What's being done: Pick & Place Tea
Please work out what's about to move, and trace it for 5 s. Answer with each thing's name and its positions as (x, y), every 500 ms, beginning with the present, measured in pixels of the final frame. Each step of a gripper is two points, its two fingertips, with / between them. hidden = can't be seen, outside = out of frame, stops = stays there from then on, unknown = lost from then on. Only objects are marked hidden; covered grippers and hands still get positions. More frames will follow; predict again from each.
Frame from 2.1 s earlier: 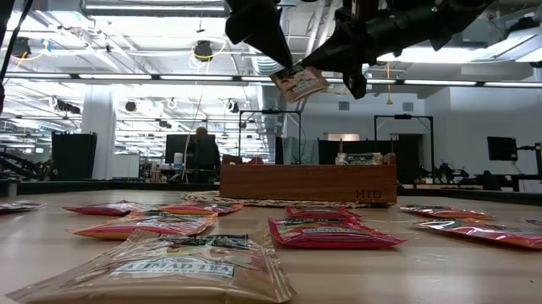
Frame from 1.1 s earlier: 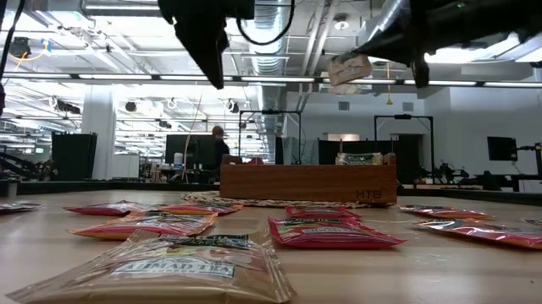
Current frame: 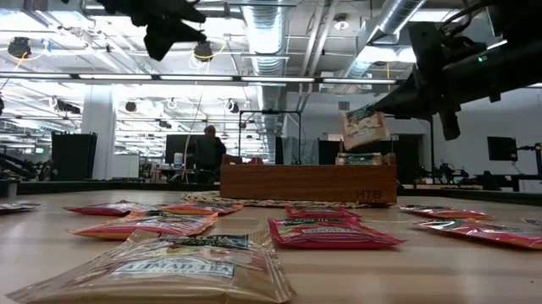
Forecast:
tan tea packet: (364, 127) (360, 142) (358, 153) (359, 155) (359, 159) (359, 166) stops
robot's left gripper: (206, 37)/(204, 21) (201, 69)/(199, 53) (194, 80)/(192, 64) (194, 80)/(192, 64) (193, 78)/(190, 63) (193, 77)/(188, 61) (182, 66)/(173, 46) (138, 67)/(123, 37) (155, 77)/(146, 51) (107, 83)/(89, 51) (95, 112)/(78, 86)
robot's right gripper: (374, 108)/(374, 108) (364, 125)/(364, 125) (368, 139)/(368, 139) (368, 140)/(368, 140) (369, 138)/(369, 138) (366, 138)/(370, 142) (371, 67)/(373, 74) outside outside outside (260, 82)/(255, 101)

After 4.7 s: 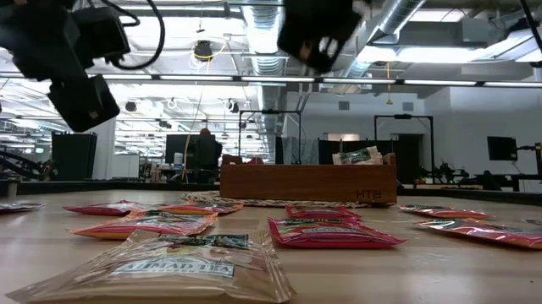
robot's left gripper: (97, 106)/(81, 79) (93, 114)/(77, 89) (93, 116)/(76, 90) (98, 118)/(83, 94) (100, 118)/(84, 95) (100, 94)/(80, 66) (108, 77)/(94, 44) outside (228, 55)/(230, 18) (237, 67)/(249, 20) (208, 63)/outside
robot's right gripper: (289, 31)/(282, 52) (224, 91)/(222, 110) (246, 153)/(242, 168) (236, 156)/(233, 177) (246, 185)/(241, 197) outside/(191, 3) outside outside outside outside outside

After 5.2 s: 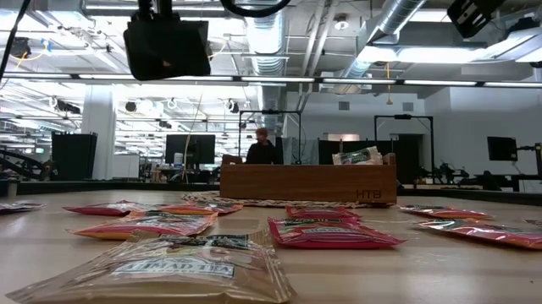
tan tea packet: (174, 269) (174, 269) (174, 269) (174, 269) (174, 269) (174, 269) (174, 269) (177, 268) (202, 257) (216, 251) (220, 248)
orange and pink tea packet: (147, 225) (147, 225) (147, 225) (147, 225) (142, 223) (142, 223) (142, 223) (147, 222) (179, 218) (194, 215) (194, 215)
red tea packet: (329, 233) (329, 233) (329, 233) (329, 233) (329, 233) (329, 233) (329, 233) (331, 233) (350, 232) (358, 232) (358, 232)
robot's left gripper: (208, 72)/outside (199, 99)/outside (205, 181)/(202, 140) (228, 195)/(242, 175) (194, 250)/(192, 264) (204, 255)/(206, 268) (216, 251)/(226, 268) (216, 242)/(216, 256) (246, 179)/(247, 178) (265, 187)/(266, 194) (247, 247)/(227, 285)

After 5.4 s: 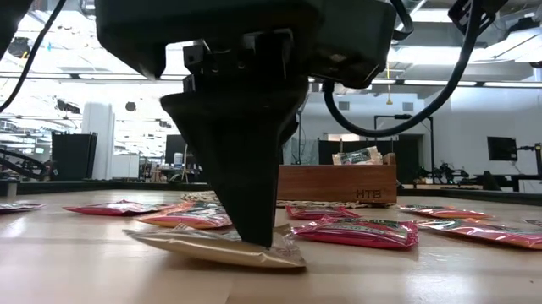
tan tea packet: (223, 247) (260, 236) (258, 123) (311, 22) (349, 2) (356, 10) (357, 13) (356, 11) (349, 7) (344, 4) (345, 4)
red tea packet: (358, 232) (370, 233) (376, 233) stops
robot's left gripper: (251, 251)/(240, 275) (276, 235)/(276, 236) (255, 134)/(255, 134) (307, 11)/(307, 11) outside (355, 4)/(355, 4) (357, 4)/(357, 4) (356, 3)/(356, 3) outside outside outside
robot's right gripper: outside outside outside outside outside/(401, 9) outside/(367, 17) outside/(364, 11) (366, 5)/(366, 5) (363, 18)/(363, 18) (365, 0)/(364, 2) outside/(367, 25)

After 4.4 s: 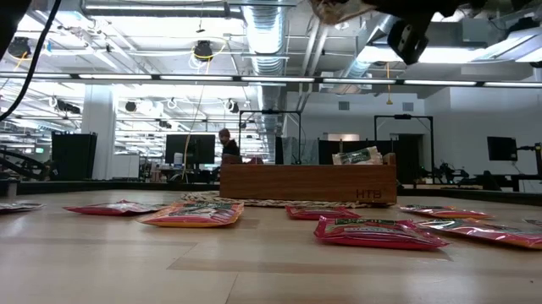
tan tea packet: (344, 4) (345, 4) (346, 4) (348, 5) (354, 6) (359, 8) (357, 8) (351, 13) (351, 33) (350, 53) (364, 51)
robot's left gripper: outside outside outside outside outside outside outside outside outside (279, 6)/(279, 6) outside
robot's right gripper: (363, 4)/(363, 4) outside/(368, 22) (369, 1)/(361, 31) outside/(363, 26) outside/(363, 26) (355, 14)/(351, 32) (350, 16)/(349, 17) (346, 23)/(346, 24) (346, 32)/(346, 33) (340, 54)/(340, 55) (353, 63)/(353, 63)

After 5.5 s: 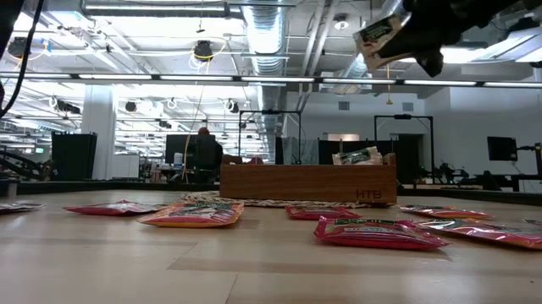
tan tea packet: (383, 42) (399, 38) (384, 63) (350, 111) (355, 128) (357, 135) (357, 143) (357, 151) (357, 160) stops
robot's left gripper: outside (302, 46)/(302, 46) (248, 53)/(248, 53) (238, 67)/(238, 67) (238, 65)/(238, 65) (238, 64)/(238, 64) stops
robot's right gripper: (379, 56)/(379, 57) (414, 57)/(414, 57) (364, 72)/(364, 72) (339, 123)/(339, 124) (347, 143)/(347, 143) (349, 148)/(350, 150) (348, 151)/(350, 153) (344, 151)/(346, 154) (346, 142)/(348, 145) (345, 142)/(346, 143) (344, 136)/(346, 140)

